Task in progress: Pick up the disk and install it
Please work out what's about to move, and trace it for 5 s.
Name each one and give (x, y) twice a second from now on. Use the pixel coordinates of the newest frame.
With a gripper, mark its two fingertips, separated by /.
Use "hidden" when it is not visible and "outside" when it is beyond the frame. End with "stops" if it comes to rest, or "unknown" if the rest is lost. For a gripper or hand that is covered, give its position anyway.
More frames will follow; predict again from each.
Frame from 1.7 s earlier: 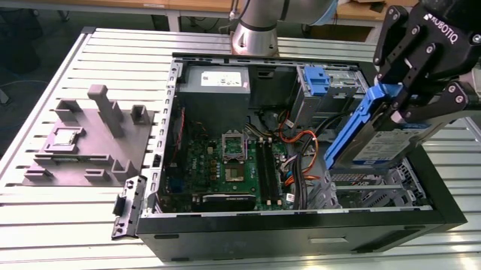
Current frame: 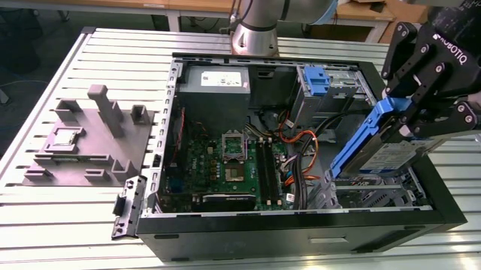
hard disk in blue caddy: (389, 140) (388, 142) (387, 145) (387, 146) (386, 147) (385, 148) (384, 149) (380, 155) (369, 170) (358, 185) (356, 187)
gripper: (380, 119)/(388, 137) (380, 121)/(389, 140) (379, 124)/(387, 143) (377, 126)/(385, 145) (376, 129)/(384, 147) (375, 130)/(383, 148) (375, 130)/(383, 149) (375, 130)/(383, 149) (374, 128)/(384, 151) (371, 132)/(381, 155) (369, 141)/(375, 155)

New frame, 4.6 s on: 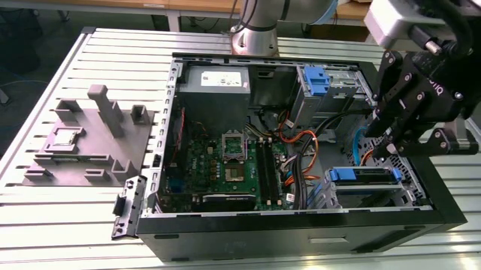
gripper: (370, 134)/(380, 155) (369, 144)/(373, 153) (368, 152)/(368, 152) (368, 155)/(369, 156) (367, 159)/(368, 159) (365, 162)/(365, 162) stops

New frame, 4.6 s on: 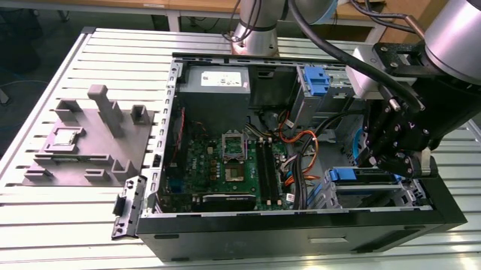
gripper: (363, 163)/(364, 163) (365, 164)/(365, 164) (378, 164)/(378, 164) (379, 164)/(379, 164) (379, 164)/(379, 164) (382, 161)/(382, 161) (381, 161)/(381, 161) (381, 162)/(382, 162) (389, 161)/(389, 161) (394, 159)/(394, 159) (396, 155)/(396, 155)

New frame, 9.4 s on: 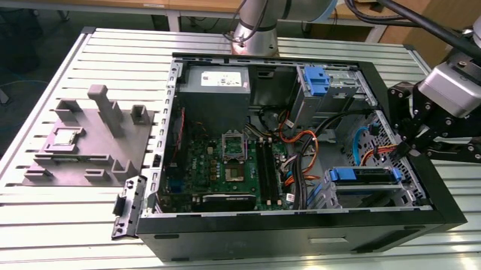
gripper: (397, 156)/(397, 156) (398, 153)/(398, 154) (398, 153)/(398, 153) (400, 153)/(400, 153) (401, 151)/(401, 151) (400, 149)/(400, 149) (401, 150)/(401, 150) (399, 148)/(403, 151) (396, 147)/(406, 153) stops

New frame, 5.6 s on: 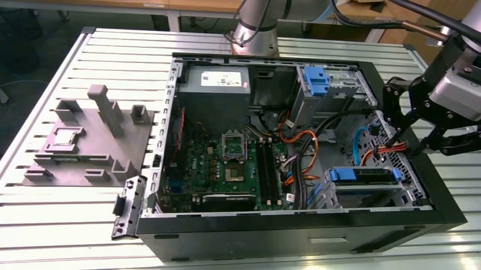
gripper: (392, 145)/(411, 156) (396, 145)/(415, 156) (399, 142)/(418, 153) stops

